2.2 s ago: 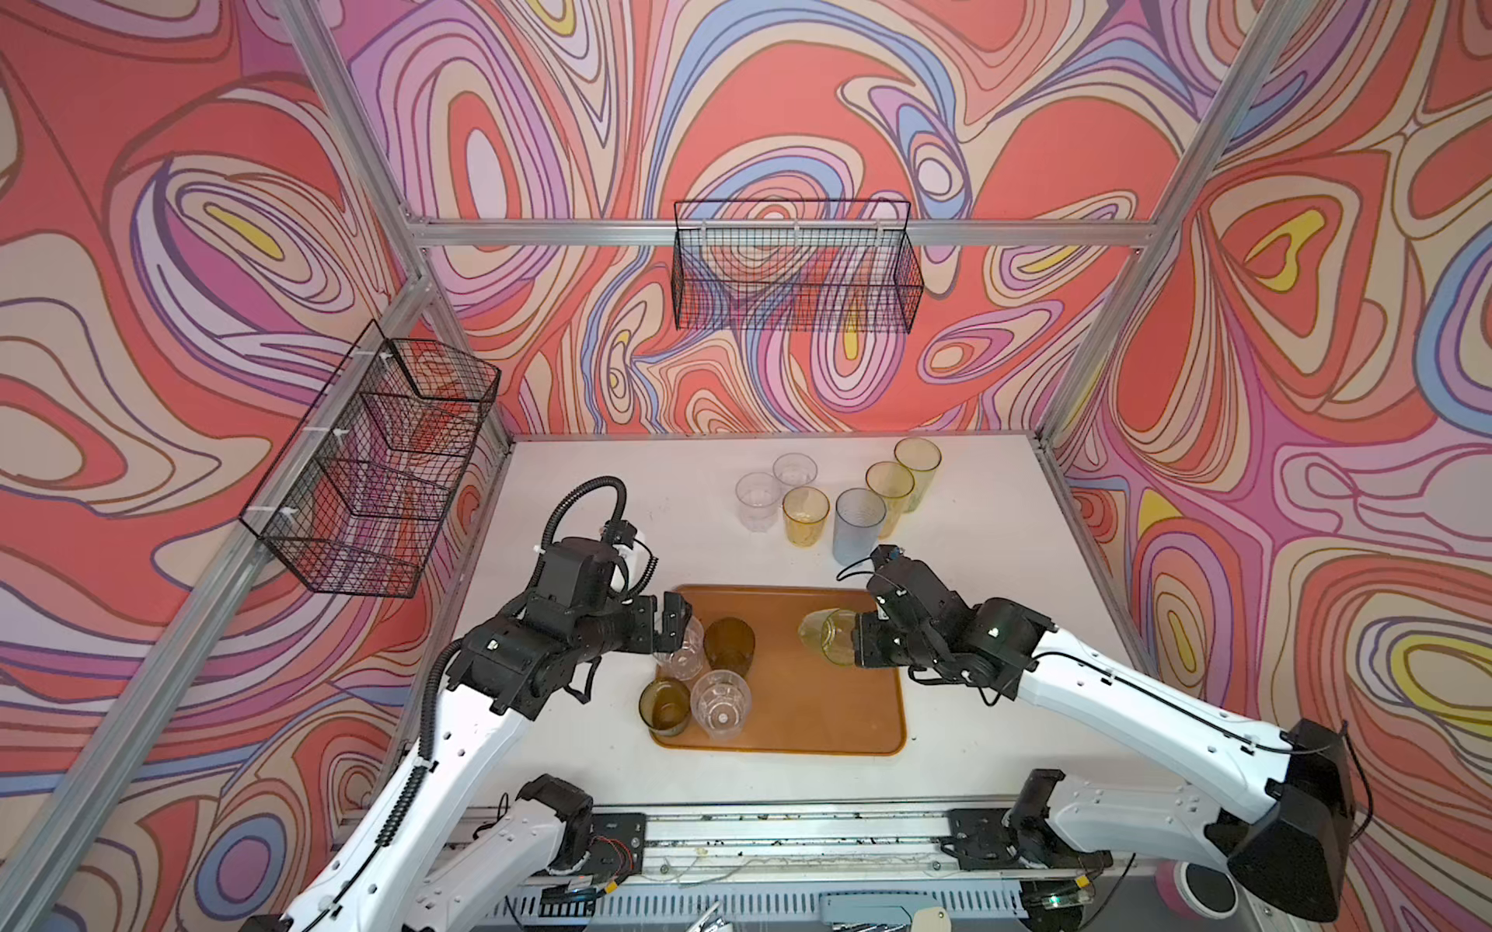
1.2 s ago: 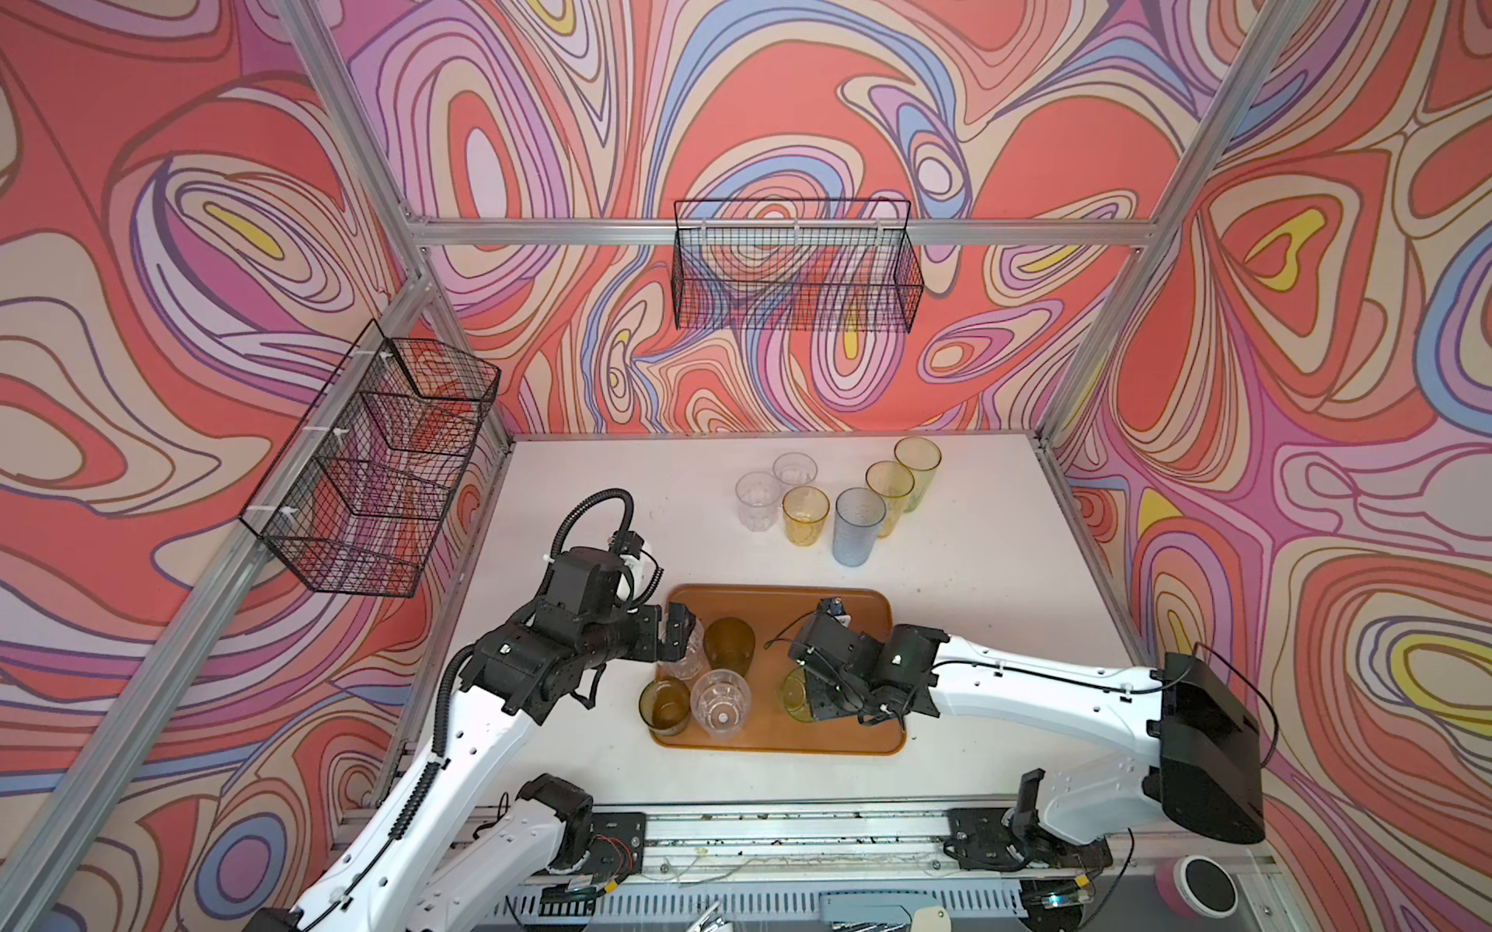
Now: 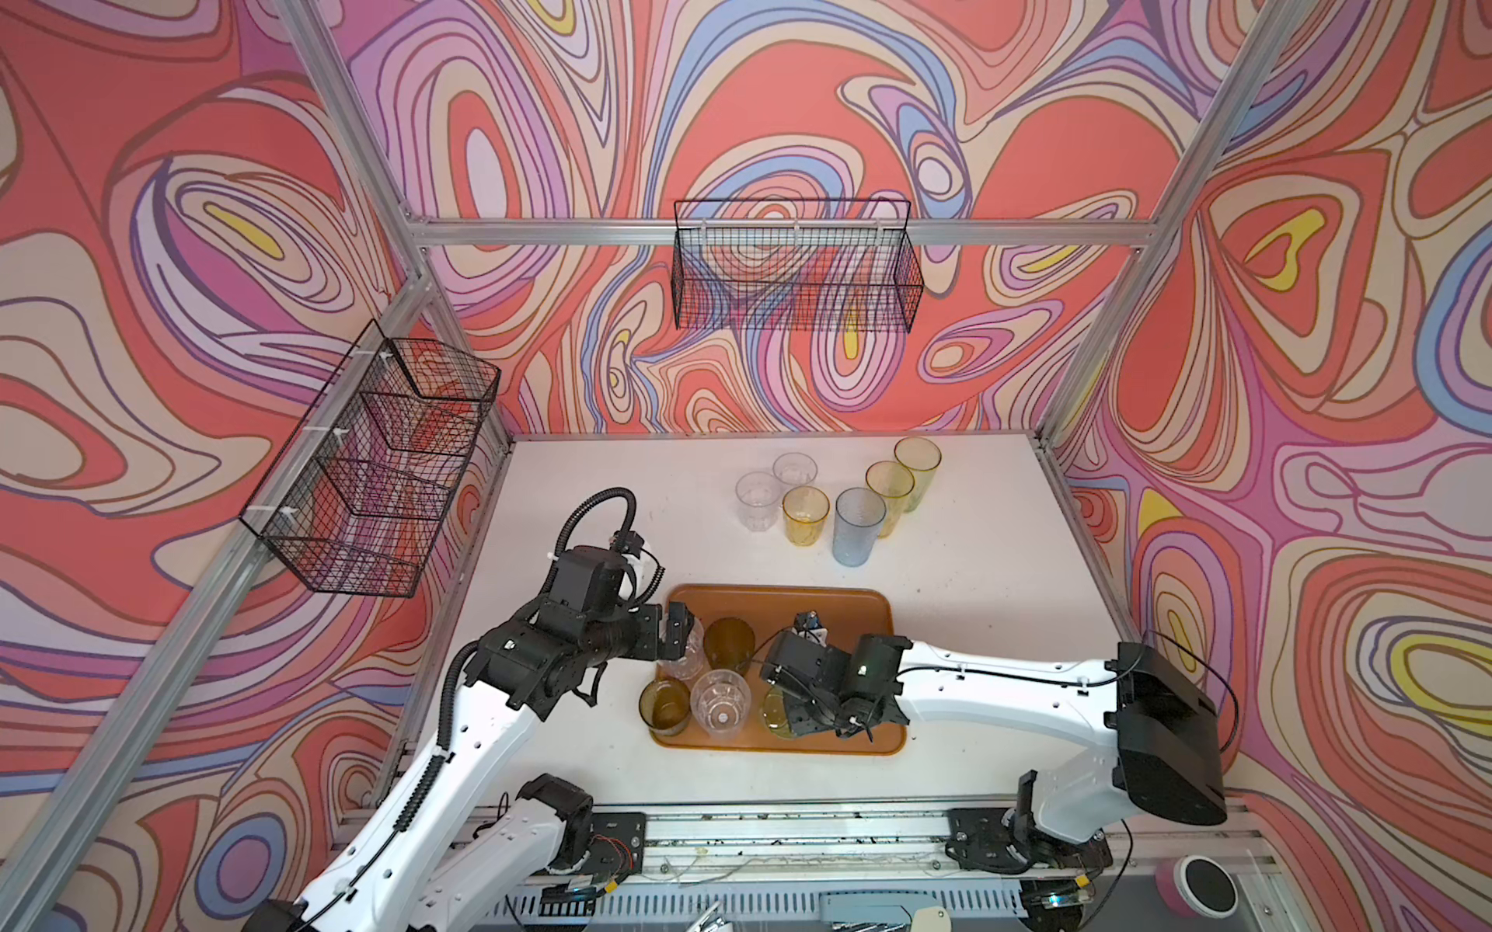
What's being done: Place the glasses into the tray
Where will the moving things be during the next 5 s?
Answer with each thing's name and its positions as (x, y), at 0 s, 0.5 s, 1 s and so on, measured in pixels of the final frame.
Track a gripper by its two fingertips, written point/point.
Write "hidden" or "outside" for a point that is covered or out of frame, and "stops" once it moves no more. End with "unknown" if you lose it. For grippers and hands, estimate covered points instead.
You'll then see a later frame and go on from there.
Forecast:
robot's left gripper: (631, 614)/(692, 620) (631, 615)/(692, 620) (632, 615)/(692, 620) (631, 616)/(692, 621) (631, 617)/(692, 622) (630, 617)/(691, 622) (630, 617)/(691, 622) (629, 618)/(690, 621) (639, 607)/(699, 600) (677, 540)/(733, 528) (702, 511)/(752, 501)
robot's right gripper: (806, 708)/(806, 708) (806, 714)/(806, 714) (799, 714)/(808, 712) (792, 714)/(802, 712) (790, 711)/(802, 709) (786, 707)/(797, 706) (785, 704)/(799, 702) (787, 683)/(811, 682) (813, 612)/(850, 618) (821, 590)/(870, 596) (833, 570)/(878, 577)

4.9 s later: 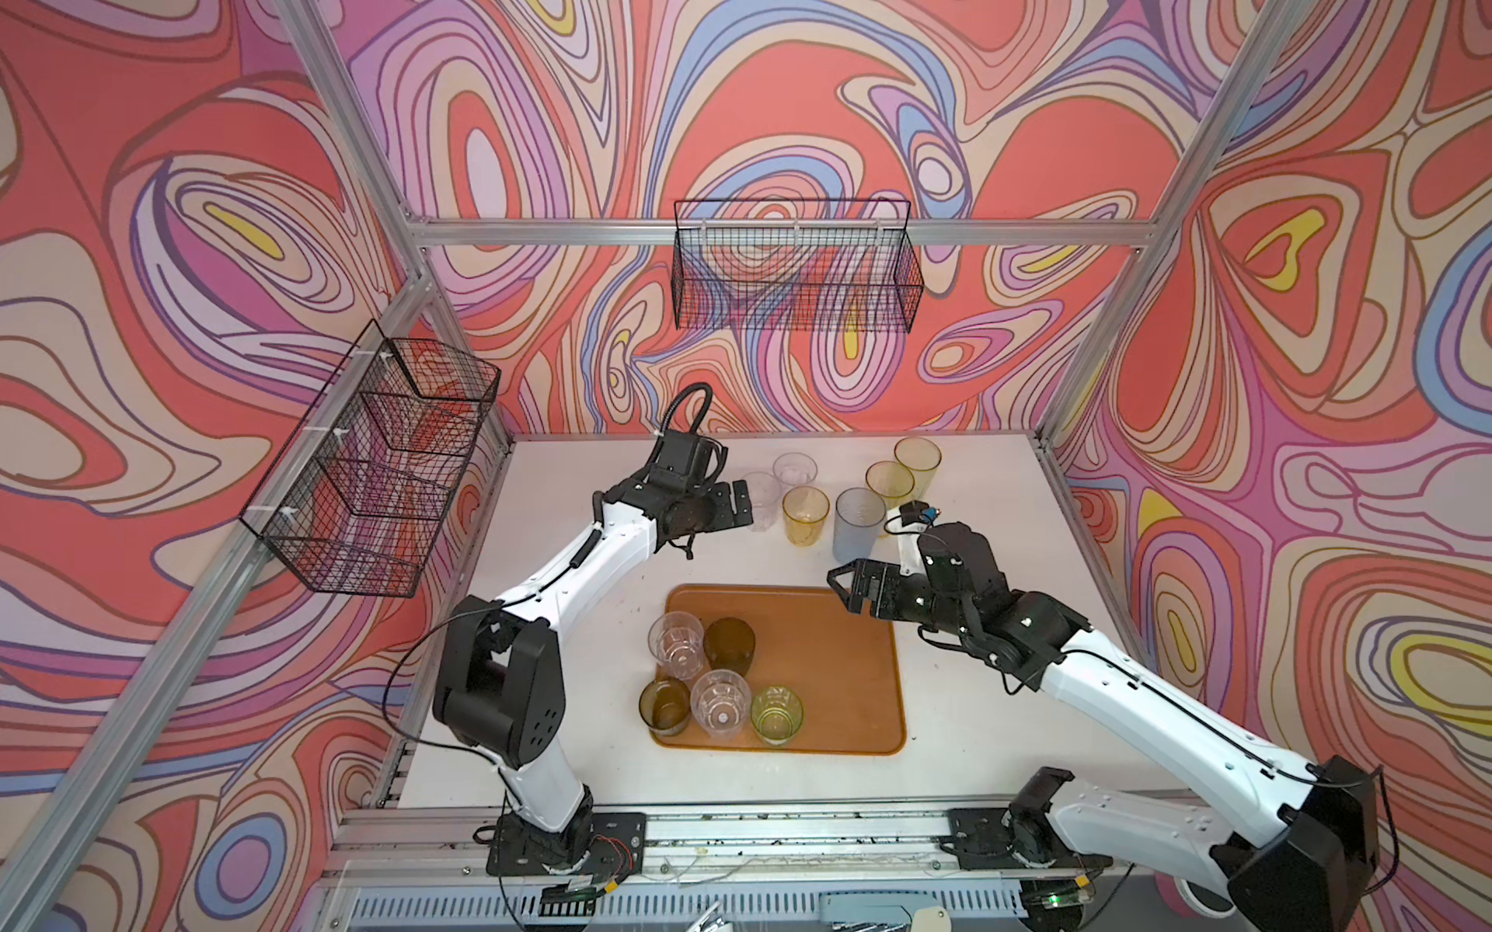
robot's left gripper: (697, 516)/(750, 506) (717, 502)/(756, 495) (721, 495)/(753, 489) (726, 491)/(750, 488) (726, 493)/(743, 491) (728, 494)/(741, 492) (731, 498)/(741, 496) (733, 501)/(736, 501) (727, 510)/(731, 510) stops

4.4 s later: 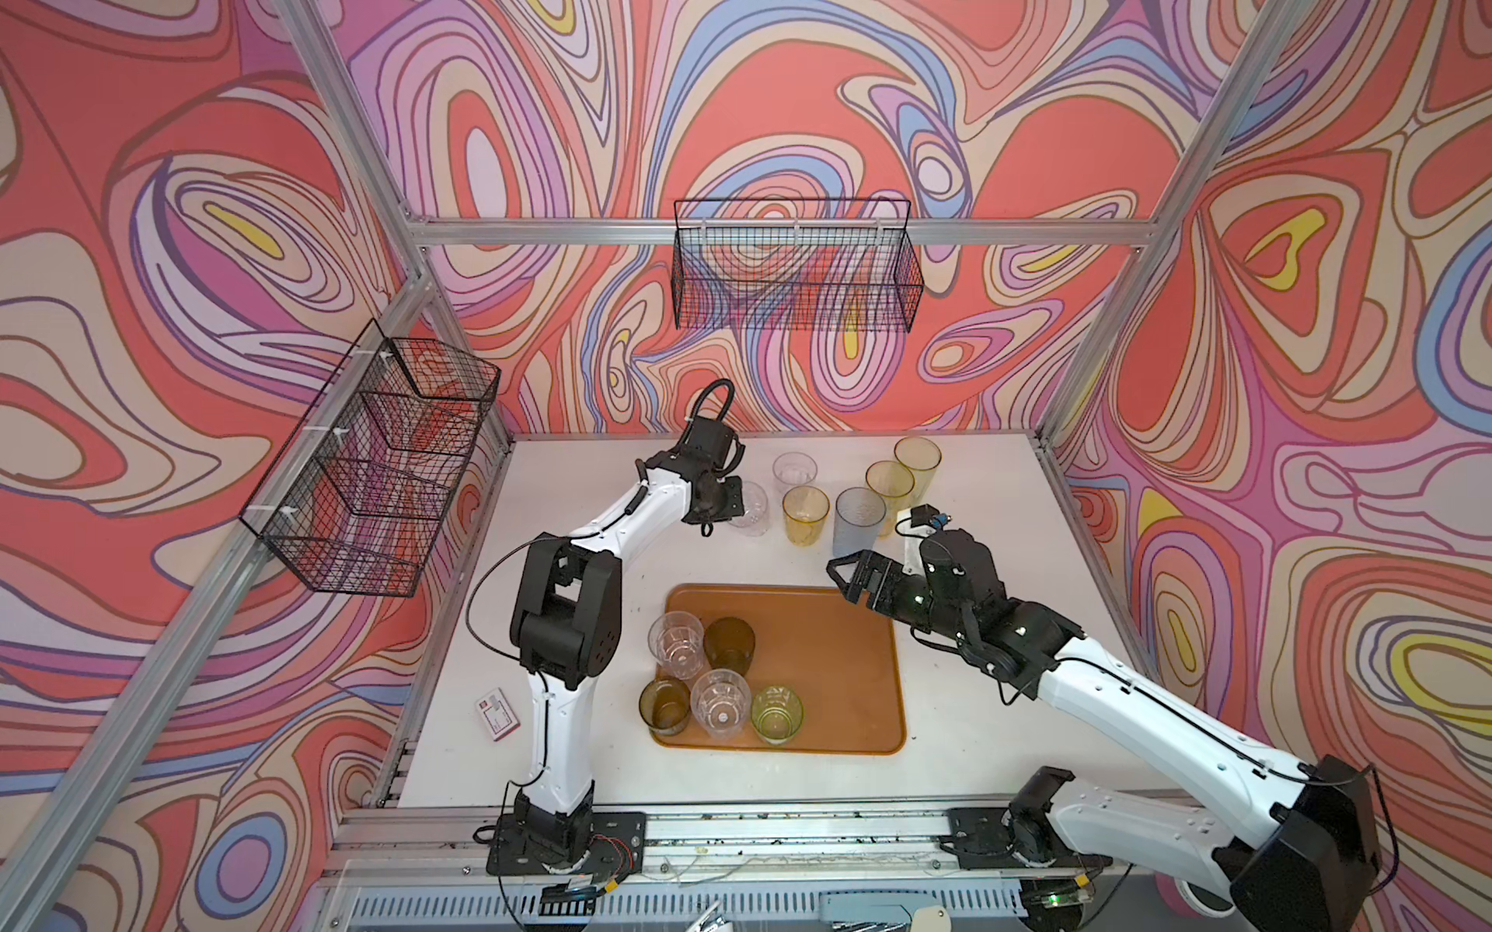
clear glass: (746, 506) (750, 514) (754, 523) (761, 537) (760, 561) (769, 579) (783, 607) (786, 628) (786, 640) stops
robot's left gripper: (725, 509)/(729, 509) (720, 515)/(724, 515) (730, 524)/(734, 524) (735, 533)/(739, 533) (731, 561)/(735, 561) (739, 575)/(743, 575) (761, 599)/(765, 599) (757, 623)/(761, 624) (759, 630)/(763, 631) stops
robot's right gripper: (830, 565)/(870, 583) (834, 569)/(872, 585) (834, 571)/(874, 585) (837, 581)/(877, 594) (842, 578)/(880, 591) (850, 576)/(888, 590) (852, 595)/(890, 608) (851, 596)/(889, 610) (850, 596)/(888, 611) (861, 594)/(900, 615) (865, 594)/(905, 617)

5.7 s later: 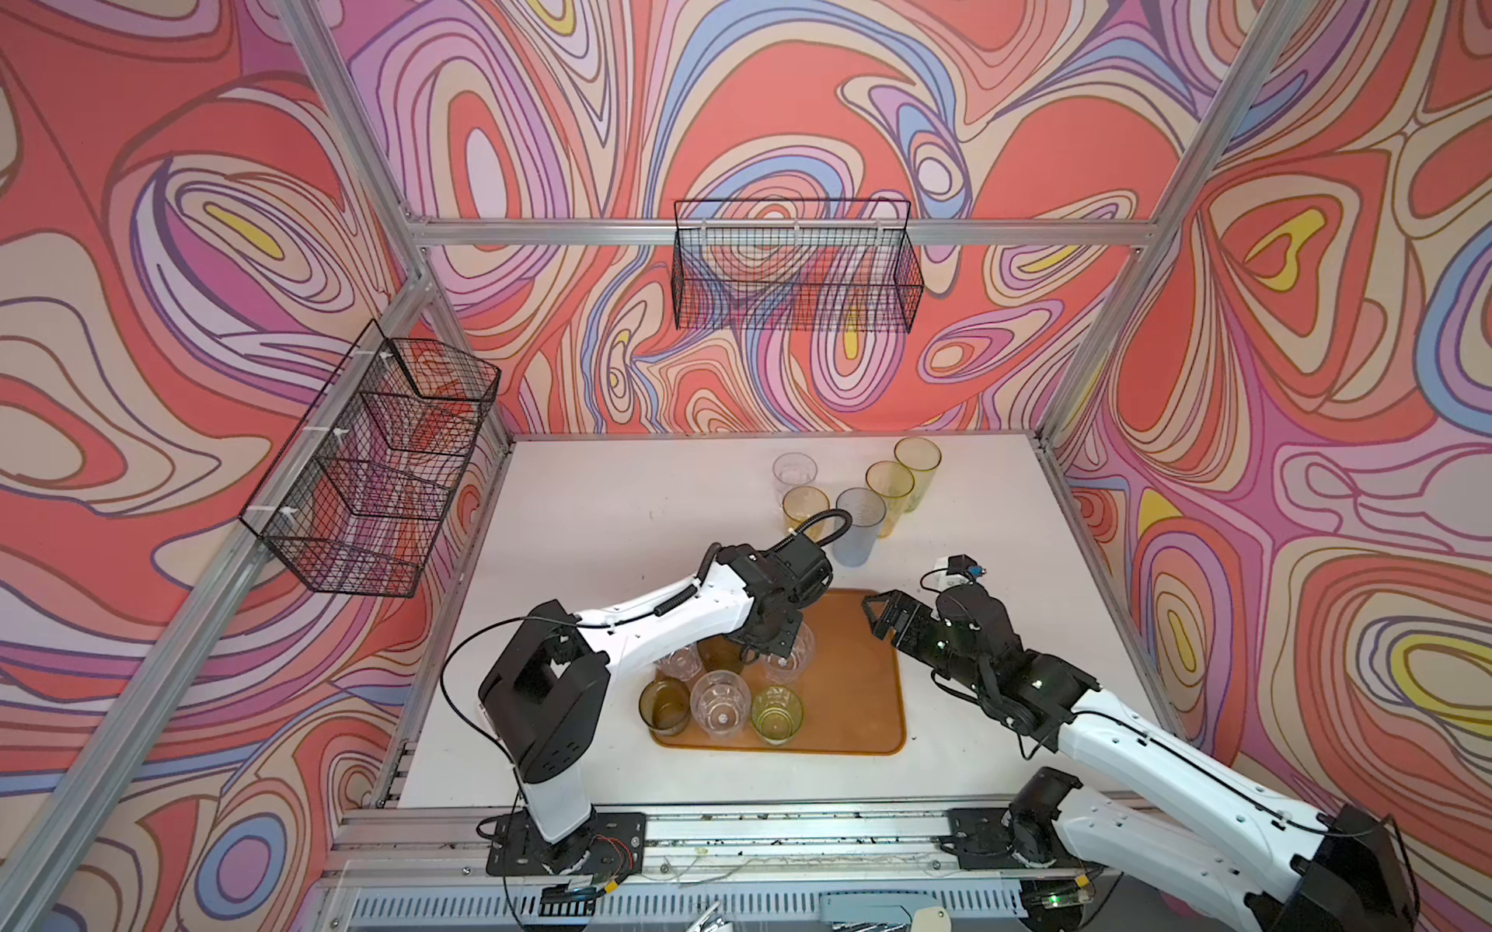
robot's left gripper: (761, 638)/(765, 640) (761, 629)/(774, 634) (740, 599)/(789, 617) (720, 567)/(781, 586) (676, 594)/(739, 605) (673, 616)/(733, 620) (674, 602)/(733, 605) (675, 596)/(735, 598) (668, 592)/(728, 591) stops
robot's right gripper: (865, 600)/(906, 623) (865, 601)/(906, 624) (862, 608)/(906, 630) (848, 594)/(893, 611) (823, 580)/(866, 593) (765, 544)/(811, 554) (742, 524)/(777, 527) (764, 506)/(794, 507) (769, 512)/(796, 511) (769, 511)/(788, 509) (769, 519)/(783, 517)

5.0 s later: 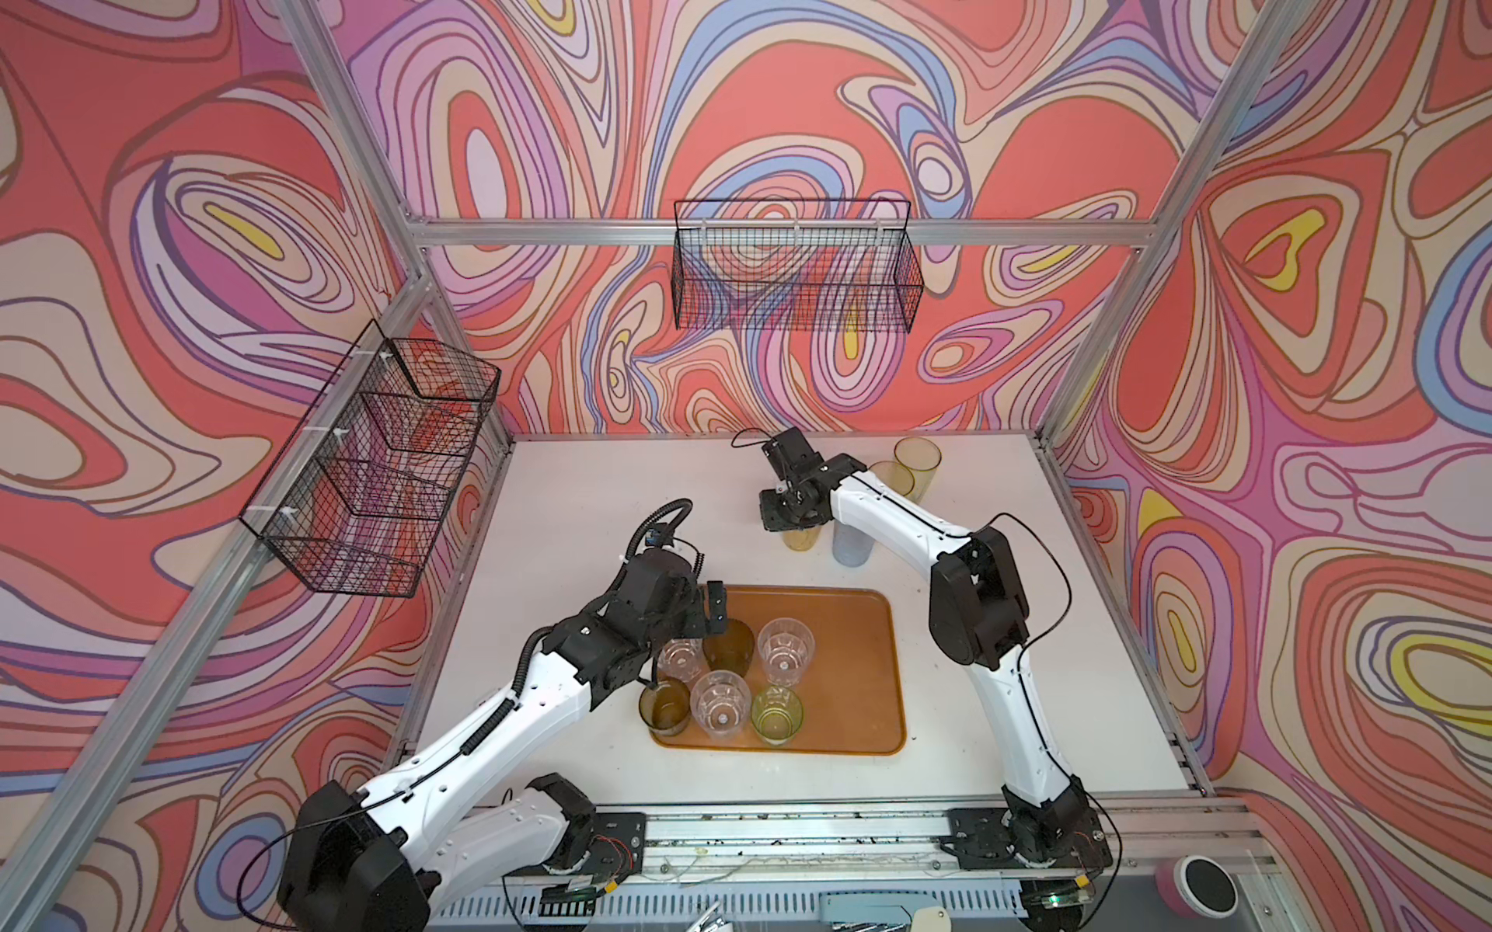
short amber glass: (800, 522) (796, 522) (793, 523) (791, 525) (785, 521) (788, 526) (811, 538) (847, 563) (867, 592) (872, 622) (869, 648)
robot's left gripper: (664, 595)/(724, 592) (665, 596)/(724, 593) (667, 596)/(726, 594) (667, 597)/(726, 593) (657, 588)/(717, 580) (660, 594)/(718, 584) (678, 617)/(733, 608) (688, 616)/(741, 608) (687, 611)/(740, 606) stops
robot's right gripper: (769, 519)/(783, 517) (774, 519)/(777, 519) (774, 517)/(774, 517) (775, 514)/(775, 514) (770, 511)/(770, 511) (777, 513)/(777, 513) (798, 523)/(798, 523) (840, 551)/(840, 551) (861, 579)/(861, 579) (871, 603)/(871, 603) (855, 636)/(855, 636)

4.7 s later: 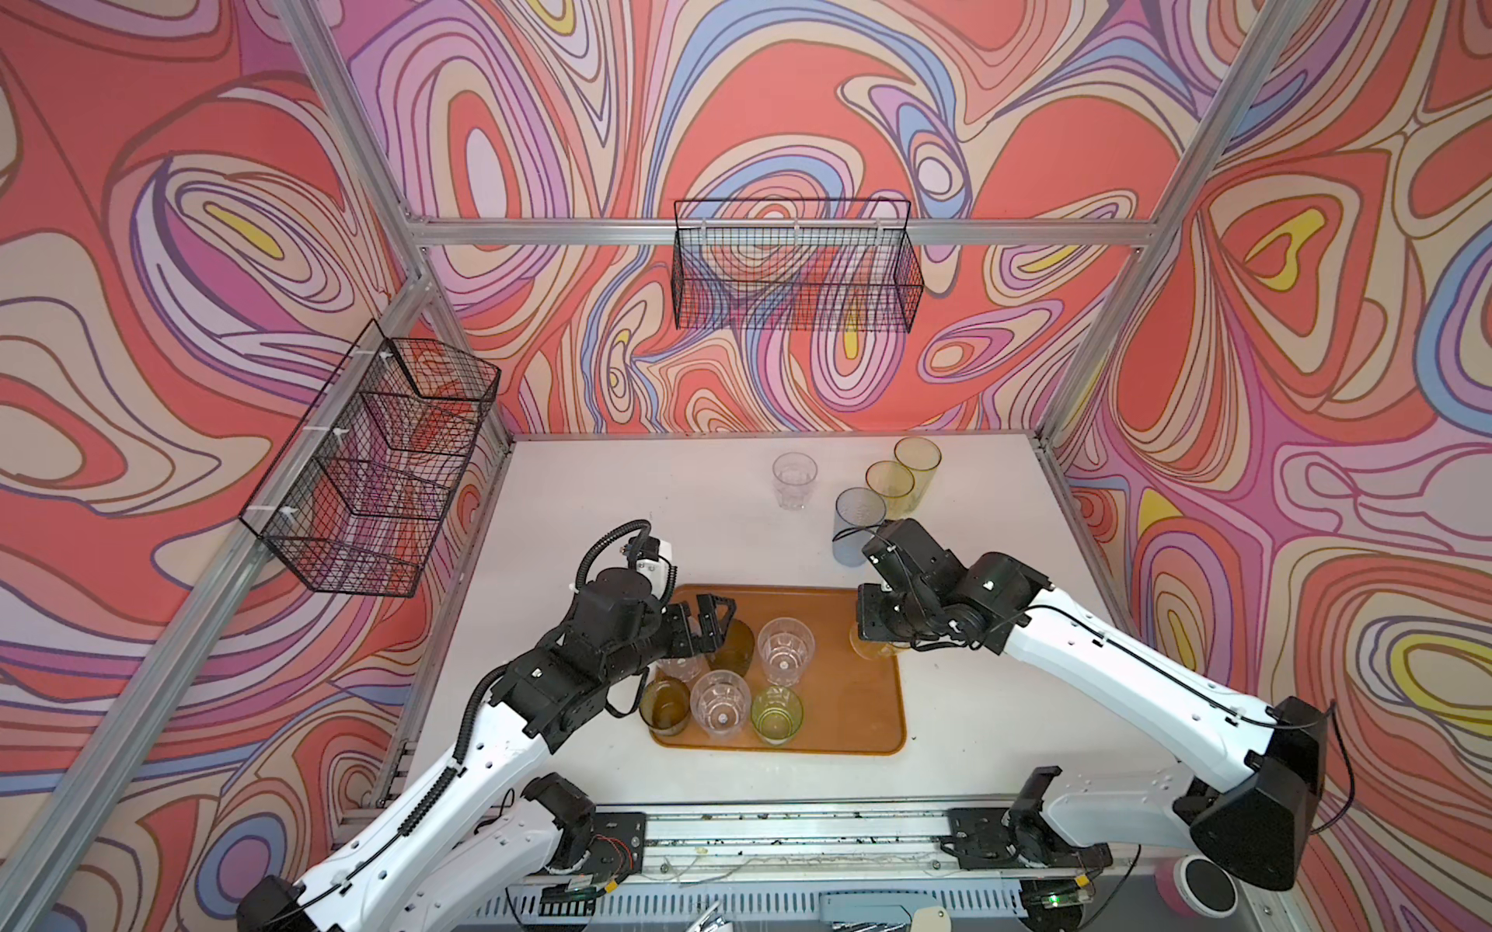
short amber glass: (874, 634) (862, 657) (851, 680) stops
robot's left gripper: (680, 610)/(733, 604) (676, 611)/(730, 605) (677, 614)/(731, 607) (678, 616)/(733, 609) (675, 614)/(731, 607) (674, 613)/(730, 607) (685, 600)/(741, 594) (724, 543)/(780, 537) (741, 495)/(785, 484) (755, 488)/(791, 479) (752, 478)/(787, 470)
robot's right gripper: (864, 618)/(864, 618) (850, 648)/(850, 648) (834, 679)/(834, 679) (818, 693)/(818, 693) (807, 697)/(812, 696) (798, 692)/(819, 691) (794, 677)/(845, 681) (816, 650)/(867, 658) (830, 599)/(875, 610) (846, 596)/(892, 605) (856, 603)/(903, 614)

